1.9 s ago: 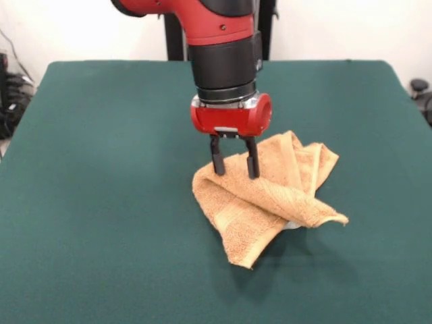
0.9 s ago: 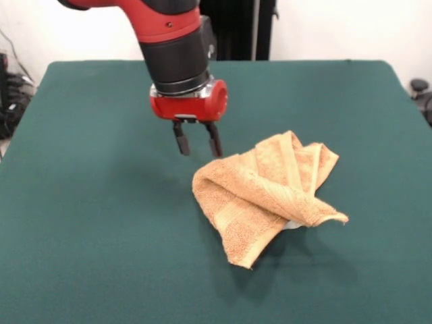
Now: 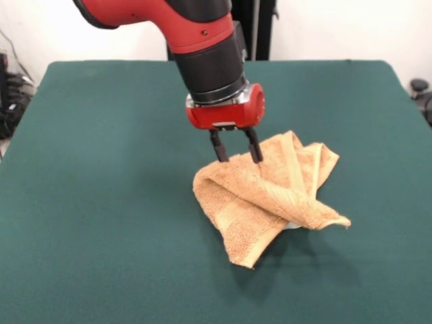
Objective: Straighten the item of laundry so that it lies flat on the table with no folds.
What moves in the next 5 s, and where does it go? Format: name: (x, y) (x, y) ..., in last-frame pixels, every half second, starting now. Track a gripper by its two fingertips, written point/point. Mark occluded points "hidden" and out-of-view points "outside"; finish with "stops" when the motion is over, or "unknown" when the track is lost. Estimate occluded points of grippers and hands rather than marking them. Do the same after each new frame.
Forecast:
gripper: (255, 161)/(231, 162) (251, 165)/(227, 165) (254, 175)/(230, 176) (258, 180)/(235, 180) (253, 174)/(229, 173) (223, 150)/(197, 144) (157, 147)/(130, 137) (101, 163)/(76, 154) (129, 170)/(104, 162) (188, 171)/(164, 166) (224, 175)/(204, 172)

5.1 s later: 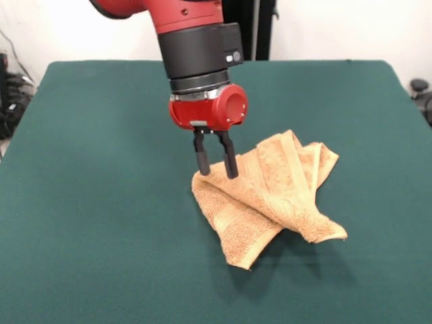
orange towel: (267, 196) (267, 196) (267, 196) (263, 190) (255, 191) (228, 193) (145, 187) (48, 145) (21, 134) (24, 140) (30, 141)
gripper: (227, 175)/(207, 173) (244, 170)/(224, 168) (254, 158)/(234, 156) (221, 174)/(201, 169) (214, 177)/(209, 176) (192, 179)/(192, 179) (97, 153)/(97, 153) (5, 89)/(5, 88) outside outside (7, 93)/(7, 92)

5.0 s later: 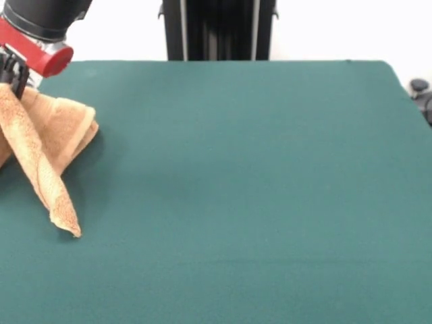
orange towel: (30, 141) (35, 139) (62, 145) (70, 153) (69, 153) (52, 167) (46, 170) stops
gripper: (7, 93)/(7, 92) (18, 88)/(18, 87) (54, 87)/(53, 87) (80, 102)/(68, 82) (74, 94)/(64, 73) (44, 102)/(35, 81) (28, 102)/(20, 81) (26, 108)/(19, 88) outside (1, 164)/outside (7, 208)/(4, 192)

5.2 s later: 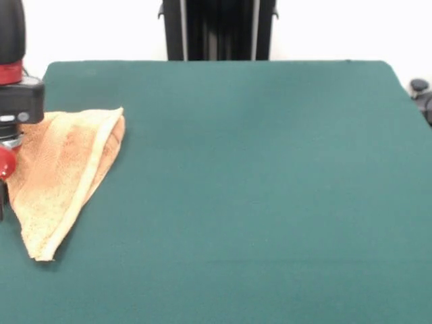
orange towel: (45, 168) (50, 167) (81, 162) (95, 164) (95, 163) (97, 157) (100, 146) (101, 139) (98, 137) (93, 136) (89, 136)
gripper: outside (23, 219)/(25, 206) (88, 218)/(86, 205) (126, 218)/(123, 206) (143, 220)/(140, 209) (158, 208)/(153, 197) (195, 178)/(185, 167) (204, 161)/(193, 150) (189, 155)/(178, 144) (140, 141)/(126, 129) (124, 138)/(108, 124)

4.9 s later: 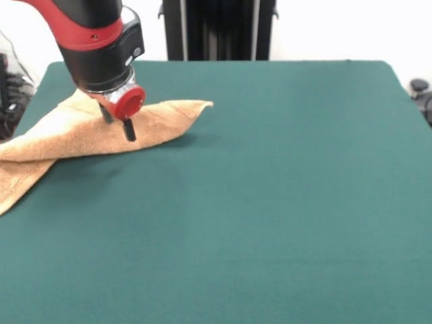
orange towel: (89, 136) (89, 138) (90, 142) (95, 139) (106, 130) (114, 129) stops
gripper: (127, 137)/(111, 124) (104, 151)/(89, 137) (93, 176)/(79, 160) (110, 167)/(98, 151) (139, 137)/(126, 121) (146, 137)/(133, 121) (143, 132)/(130, 116) (134, 87)/(119, 69) (113, 69)/(99, 49) (32, 143)/(19, 124) (2, 158)/outside

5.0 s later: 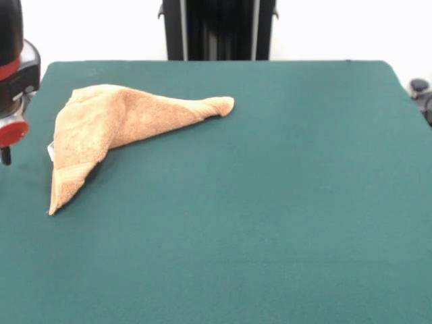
orange towel: (115, 127) (115, 127) (116, 127) (117, 128) (117, 128) (121, 129) (131, 130) (140, 130) (144, 128) (144, 128) (147, 127)
gripper: (2, 158)/outside (26, 128)/(15, 109) (57, 133)/(46, 115) (64, 148)/(54, 130) (65, 147)/(57, 130) (70, 149)/(63, 131) (91, 153)/(85, 135) (103, 153)/(98, 136) (109, 152)/(105, 135) (109, 152)/(107, 136) (115, 151)/(115, 135)

